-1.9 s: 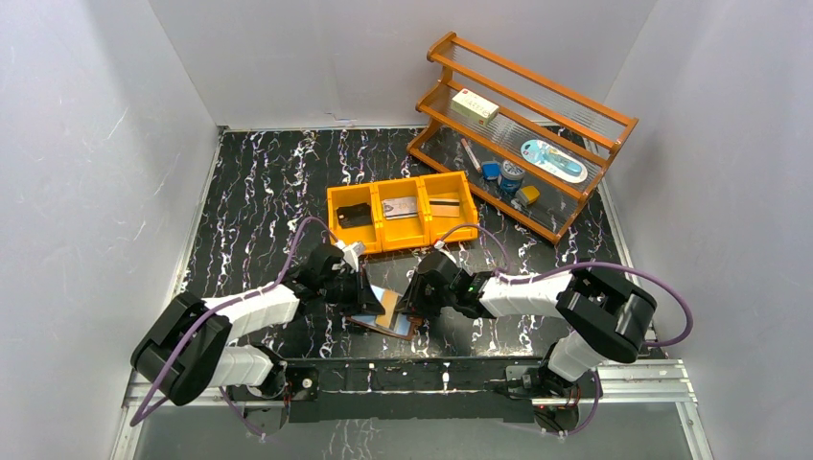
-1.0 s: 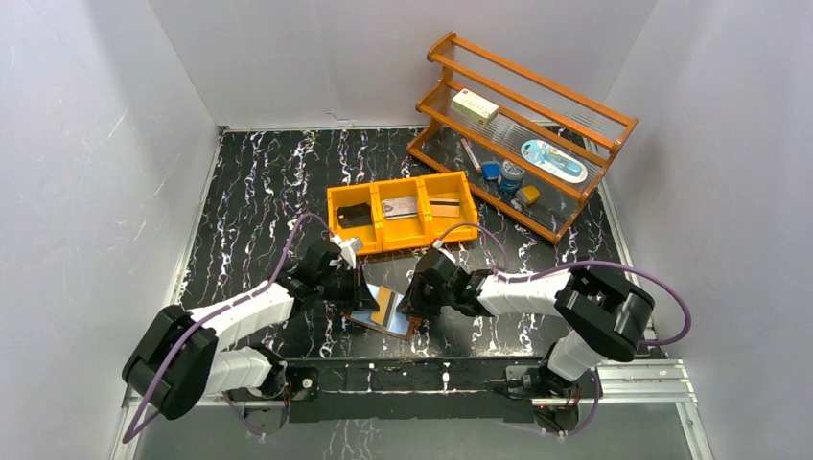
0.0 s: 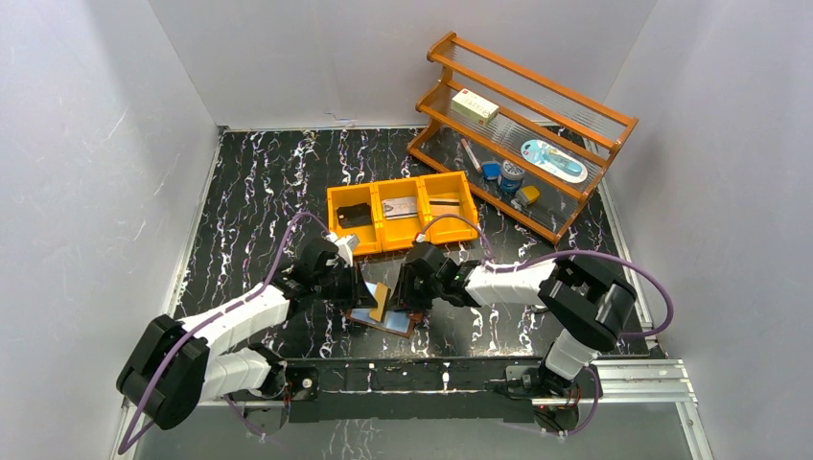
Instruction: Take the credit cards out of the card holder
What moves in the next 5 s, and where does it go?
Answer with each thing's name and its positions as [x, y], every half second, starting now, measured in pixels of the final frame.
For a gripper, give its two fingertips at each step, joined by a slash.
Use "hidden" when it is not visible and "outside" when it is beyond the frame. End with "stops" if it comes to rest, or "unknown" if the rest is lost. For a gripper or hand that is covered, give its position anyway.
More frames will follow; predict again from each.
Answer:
brown card holder with blue sleeves: [385, 314] [385, 314] [384, 311] [382, 310] [380, 304] [396, 301] [400, 299] [392, 306] [385, 313] stops
gold credit card with black stripe: [380, 302] [380, 300] [365, 283] [340, 274] [327, 271] [326, 271] [325, 271] [327, 271] [337, 272] [362, 258] [376, 254]
left gripper: [377, 308]/[377, 302] [381, 310]/[380, 304] [367, 294]/[367, 289] [343, 287]/[342, 281] [331, 283]/[330, 277] [329, 283]/[328, 277] [329, 283]/[328, 277] [331, 283]/[330, 278] [340, 283]/[339, 277] [364, 269]/[363, 264] [379, 266]/[377, 261]
right gripper: [389, 306]/[398, 313] [390, 306]/[399, 313] [395, 301]/[404, 309] [377, 303]/[387, 307] [372, 298]/[383, 300] [385, 296]/[396, 296] [382, 293]/[393, 293] [373, 308]/[385, 308] [372, 318]/[383, 316] [397, 276]/[411, 279] [386, 259]/[393, 265]

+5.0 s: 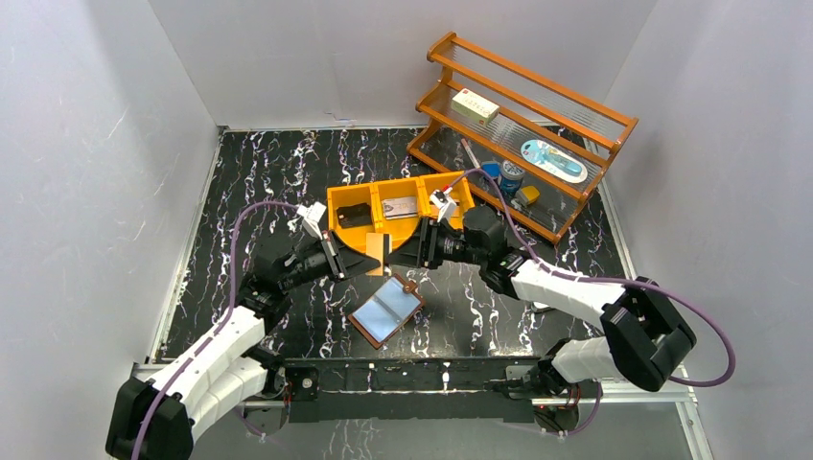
gold credit card with black stripe: [377, 254] [381, 256] [385, 258] hidden hidden hidden hidden [443, 207] stops
left gripper: [380, 266]/[379, 260] [384, 268]/[382, 263] [387, 271]/[385, 265] [365, 275]/[363, 255] [341, 279]/[339, 244] [324, 282]/[321, 236] [325, 282]/[323, 236] [325, 282]/[323, 235] [318, 277]/[309, 231] [315, 274]/[303, 229] [314, 273]/[301, 227]
right gripper: [385, 258]/[391, 264] [387, 259]/[393, 264] [390, 259]/[394, 264] [405, 239]/[410, 244] [420, 218]/[427, 223] [429, 202]/[437, 207] [426, 208]/[434, 213] [426, 201]/[450, 213] [391, 258]/[411, 266] [366, 285]/[387, 306] [350, 298]/[374, 330]

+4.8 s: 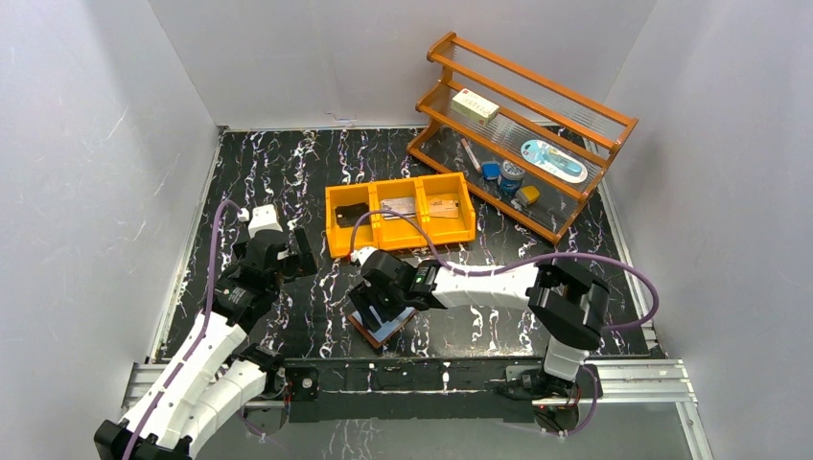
left gripper: [314, 273]/[301, 227] [314, 273]/[301, 227] [314, 273]/[301, 227] [314, 273]/[301, 227] [314, 273]/[301, 227] [314, 273]/[301, 227] [314, 272]/[301, 227] [316, 273]/[304, 228] [318, 274]/[307, 229] [320, 268]/[308, 222] [305, 232]/[286, 185]
right gripper: [351, 297]/[375, 330] [349, 298]/[372, 329] [347, 298]/[370, 327] [346, 302]/[367, 327] [347, 310]/[363, 329] [371, 313]/[379, 317] [379, 305]/[386, 308] [385, 292]/[397, 297] [391, 278]/[409, 287] [419, 260]/[434, 274] [465, 221]/[484, 233]

